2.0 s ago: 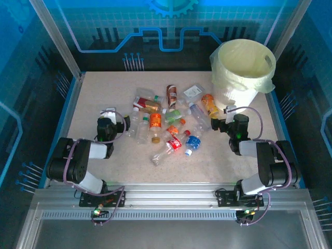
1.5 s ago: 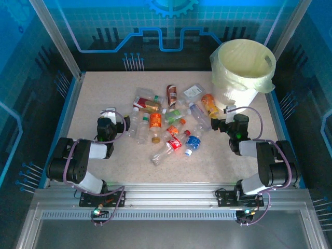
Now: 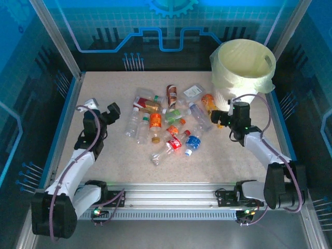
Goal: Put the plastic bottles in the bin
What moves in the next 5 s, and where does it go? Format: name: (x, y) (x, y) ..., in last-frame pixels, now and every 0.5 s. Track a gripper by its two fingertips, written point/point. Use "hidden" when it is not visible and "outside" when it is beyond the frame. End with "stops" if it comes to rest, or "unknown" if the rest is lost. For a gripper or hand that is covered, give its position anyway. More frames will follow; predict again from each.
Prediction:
orange and yellow bottle: (212, 109) (211, 109) (210, 109) (210, 110) (210, 91) (220, 58) (242, 45) (244, 47) hidden hidden hidden
robot's left gripper: (93, 112)/(110, 103) (105, 120)/(119, 110) (107, 121)/(121, 112) (110, 121)/(124, 113) (116, 124)/(131, 115) (115, 124)/(130, 114) (110, 123)/(125, 113) (110, 125)/(126, 115) (111, 125)/(127, 116) (112, 128)/(130, 122) (116, 127)/(134, 124)
robot's right gripper: (216, 110)/(234, 114) (214, 115)/(227, 121) (208, 114)/(219, 118) (211, 120)/(219, 122) (211, 108)/(220, 109) (223, 65)/(232, 66) (246, 57)/(253, 60) (240, 61)/(249, 63) (235, 59)/(248, 62) (240, 52)/(258, 55) (241, 74)/(259, 79)

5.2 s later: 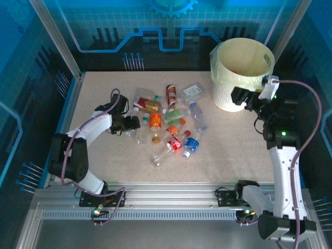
clear bottle with white cap: (133, 123) (129, 123) (126, 123) (141, 117) (160, 109) (176, 102) (181, 101) (185, 99) (200, 89) (230, 67) hidden
bluish clear bottle: (198, 116) (203, 115) (208, 113) (210, 113) stops
robot's left gripper: (119, 127)/(135, 125) (119, 125)/(132, 123) (121, 130)/(132, 129) (122, 126)/(132, 125) (148, 111)/(157, 112) (177, 110)/(183, 116) (184, 110)/(189, 116) (183, 108)/(189, 115) (162, 103)/(177, 110) (127, 107)/(146, 105) (115, 113)/(135, 109)
robot's right gripper: (238, 85)/(257, 89) (238, 90)/(256, 95) (234, 91)/(252, 96) (227, 94)/(244, 98) (205, 100)/(220, 99) (186, 99)/(197, 95) (177, 103)/(184, 99) (178, 102)/(183, 99) (192, 90)/(201, 89) (226, 64)/(237, 65) (244, 47)/(255, 50)

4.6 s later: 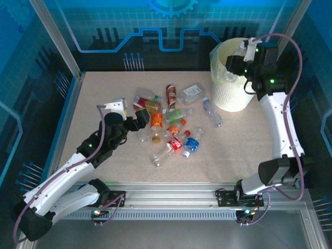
robot's left gripper: (122, 109)/(142, 107) (114, 114)/(134, 110) (114, 120)/(133, 115) (115, 122)/(134, 117) (115, 122)/(134, 117) (120, 123)/(139, 119) (123, 121)/(141, 117) (123, 121)/(141, 117) (118, 123)/(137, 118) stops
robot's right gripper: (232, 56)/(243, 58) (244, 48)/(255, 50) (240, 60)/(251, 62) (237, 57)/(254, 61) (239, 49)/(261, 53) (229, 90)/(248, 94) (216, 113)/(233, 116) (213, 112)/(229, 117) (201, 114)/(216, 115) (202, 112)/(215, 113) (203, 113)/(211, 113)

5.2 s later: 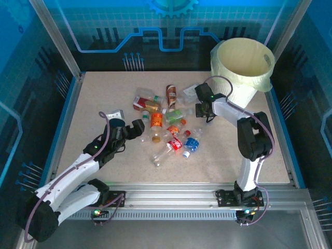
bluish clear bottle: (208, 110) (207, 93) (206, 76) (214, 64) (235, 57) (257, 50) (258, 53) hidden hidden hidden hidden
robot's left gripper: (121, 125)/(138, 120) (139, 119)/(155, 117) (158, 111)/(174, 114) (148, 110)/(165, 112) (141, 112)/(158, 112) (135, 114)/(154, 113) (130, 117)/(149, 115) (127, 119)/(146, 116) (123, 121)/(141, 116) (122, 126)/(140, 120) (130, 137)/(148, 136)
robot's right gripper: (201, 110)/(209, 110) (196, 103)/(204, 102) (193, 90)/(201, 88) (219, 58)/(228, 57) (253, 45)/(262, 47) (256, 56)/(264, 57) (258, 59)/(271, 61) (255, 59)/(272, 61) (251, 51)/(272, 56) (238, 66)/(259, 71) (227, 86)/(246, 89)

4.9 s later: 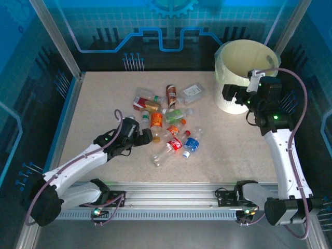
cola bottle with red label: (170, 148) (170, 148) (171, 148) (173, 141) (174, 134) (178, 125) (186, 114) (194, 104) (194, 100) (196, 97) (213, 74)
bottle with blue label: (192, 143) (192, 143) (193, 143) (191, 142) (189, 141) (187, 140) (187, 140) (187, 140) (187, 140) (186, 140) (185, 139)
robot's left gripper: (129, 134)/(147, 132) (146, 148)/(162, 154) (158, 155)/(168, 165) (159, 155)/(167, 163) (162, 149)/(170, 156) (170, 135)/(179, 141) (186, 123)/(193, 130) (192, 120)/(198, 127) (190, 118)/(197, 124) (189, 116)/(197, 123) (172, 112)/(187, 120)
robot's right gripper: (229, 83)/(248, 87) (226, 88)/(244, 93) (228, 89)/(247, 93) (229, 88)/(248, 94) (230, 89)/(249, 95) (220, 90)/(237, 94) (202, 90)/(215, 88) (189, 95)/(199, 91) (190, 98)/(198, 95) (191, 96)/(198, 94) (208, 72)/(218, 70)

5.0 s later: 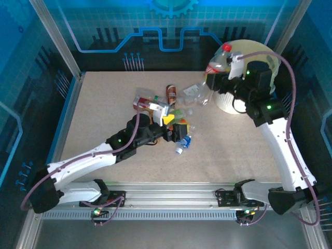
cola bottle with red label: (213, 74) (246, 43) (253, 50) (251, 67) (249, 75) (248, 77) stops
bottle with blue label: (185, 139) (185, 139) (185, 139) (185, 139) (185, 139) (185, 139) (185, 139) (185, 139) (185, 139) (192, 140) (197, 141)
robot's left gripper: (171, 112)/(187, 120) (150, 115)/(167, 121) (148, 117)/(165, 123) (146, 120)/(164, 123) (136, 120)/(155, 120) (130, 122)/(148, 118) (129, 125)/(147, 120) (131, 125)/(148, 119) stops
robot's right gripper: (209, 71)/(219, 69) (245, 37)/(257, 38) (251, 45)/(263, 47) (245, 63)/(256, 64) (239, 59)/(256, 61) (242, 53)/(263, 58) (239, 78)/(257, 87) (210, 117)/(223, 128) (186, 130)/(201, 139) (186, 131)/(200, 137) (193, 134)/(206, 138)

